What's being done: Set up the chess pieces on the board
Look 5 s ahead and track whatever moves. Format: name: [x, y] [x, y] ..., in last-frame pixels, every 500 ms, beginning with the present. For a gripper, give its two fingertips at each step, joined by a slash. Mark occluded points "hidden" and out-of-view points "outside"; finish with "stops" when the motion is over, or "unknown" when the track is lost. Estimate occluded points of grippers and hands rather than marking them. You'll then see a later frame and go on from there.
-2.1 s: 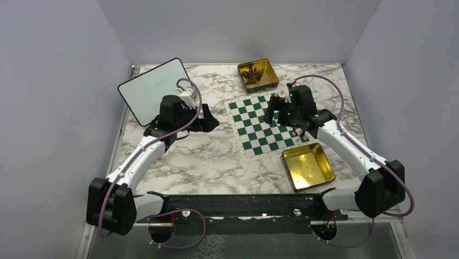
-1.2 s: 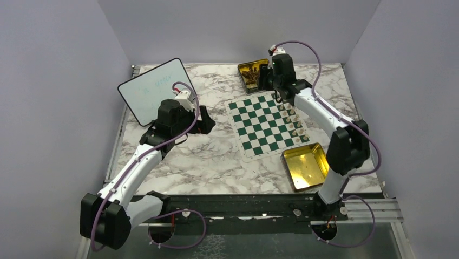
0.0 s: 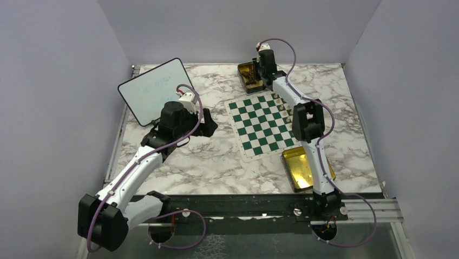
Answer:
dark brown chess piece: hidden hidden hidden hidden hidden [259, 97] [254, 112] [249, 128] [246, 136] stops
robot's right gripper: [256, 73]/[261, 73] [256, 73]/[261, 72] [258, 74]/[261, 74] [259, 73]/[261, 73] [263, 67]/[265, 67] [257, 91]/[259, 90] [245, 113]/[246, 112] [245, 128]/[247, 127] [243, 131]/[245, 129] [242, 134]/[243, 133] [241, 135]/[245, 132]

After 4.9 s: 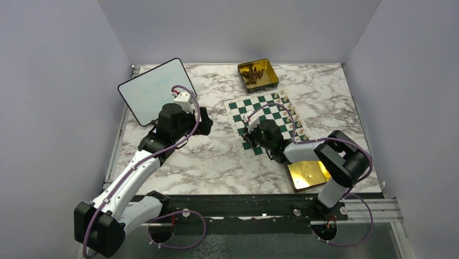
dark brown chess piece: [251, 79] [251, 79] [251, 79] [251, 79] [251, 79] [251, 79] [251, 79] [252, 79] [256, 72] [253, 81] [239, 105]
robot's left gripper: [192, 119]/[212, 121] [192, 119]/[212, 121] [192, 119]/[212, 121] [192, 119]/[212, 121] [193, 120]/[213, 123] [193, 121]/[213, 124] [193, 122]/[213, 124] [193, 122]/[213, 124] [193, 121]/[213, 123] [201, 122]/[218, 122] [223, 111]/[231, 108]
robot's right gripper: [242, 135]/[244, 133] [236, 133]/[246, 125] [240, 101]/[251, 97] [256, 76]/[263, 74] [250, 74]/[256, 72] [248, 79]/[254, 76] [249, 78]/[252, 77] [251, 77]/[253, 76] [254, 61]/[256, 60] [252, 81]/[254, 79] [242, 108]/[243, 105]

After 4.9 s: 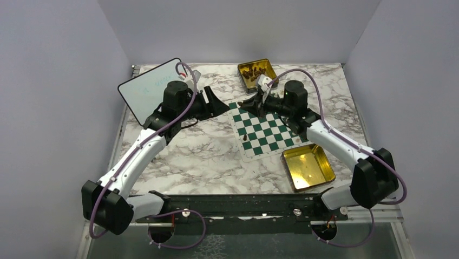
dark brown chess piece: [240, 104] [237, 111] [239, 111] [239, 112] [240, 117] [233, 110] [236, 117] [239, 123] stops
robot's left gripper: [219, 110]/[229, 108] [231, 110]/[238, 105] [237, 112]/[241, 110] [239, 111]/[240, 111] [235, 114]/[236, 114] [230, 106]/[232, 106] [236, 116]/[238, 116] [242, 124]/[243, 124] stops
robot's right gripper: [242, 105]/[243, 103] [240, 114]/[241, 111] [240, 114]/[241, 111] [240, 115]/[241, 113] [242, 124]/[252, 110] [257, 121]/[276, 117] [266, 130]/[286, 128] [270, 132]/[290, 130] stops

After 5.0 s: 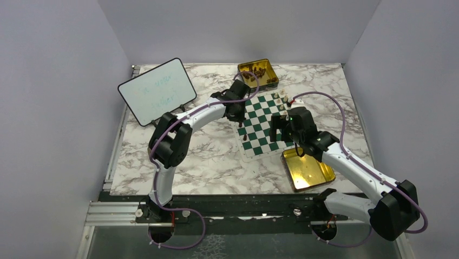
robot's left gripper: [240, 121]/[242, 121] [239, 121]/[242, 122] [237, 120]/[243, 121] [238, 120]/[241, 120] [239, 119]/[241, 119] [239, 119]/[241, 119] [236, 119]/[243, 120] [234, 112]/[245, 112] [212, 106]/[233, 108] [193, 123]/[213, 123] [198, 126]/[216, 127]
robot's right gripper: [270, 132]/[291, 130] [271, 132]/[291, 130] [271, 132]/[291, 130] [271, 132]/[291, 130] [271, 132]/[291, 130] [271, 132]/[291, 130] [271, 132]/[291, 130] [269, 129]/[290, 127] [262, 113]/[283, 112] [253, 93]/[264, 91] [254, 74]/[261, 72]

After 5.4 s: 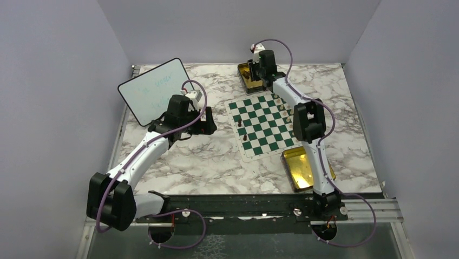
robot's right gripper: [249, 75]/[254, 73] [245, 73]/[250, 71] [246, 77]/[249, 76] [245, 73]/[248, 72] [245, 73]/[248, 72] [245, 76]/[248, 75] [246, 75]/[248, 74] [249, 63]/[251, 62] [258, 72]/[260, 71] [255, 109]/[257, 108] [249, 142]/[251, 140]

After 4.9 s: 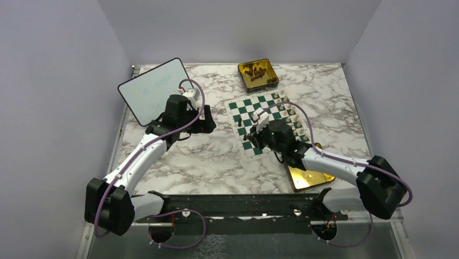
dark brown chess piece: [251, 142] [250, 153] stops
robot's left gripper: [197, 124]/[215, 125] [194, 123]/[213, 124] [194, 123]/[213, 124] [194, 124]/[213, 124] [194, 124]/[213, 125] [194, 124]/[213, 125] [203, 127]/[221, 129] [204, 131]/[222, 134] [201, 131]/[219, 135] stops
robot's right gripper: [248, 135]/[250, 134] [249, 150]/[251, 148] [247, 150]/[249, 149] [247, 150]/[249, 149] [247, 152]/[250, 149] [245, 150]/[253, 144] [241, 135]/[250, 131] [248, 96]/[257, 95] [248, 79]/[257, 77] [250, 74]/[257, 73] [249, 73]/[255, 71]

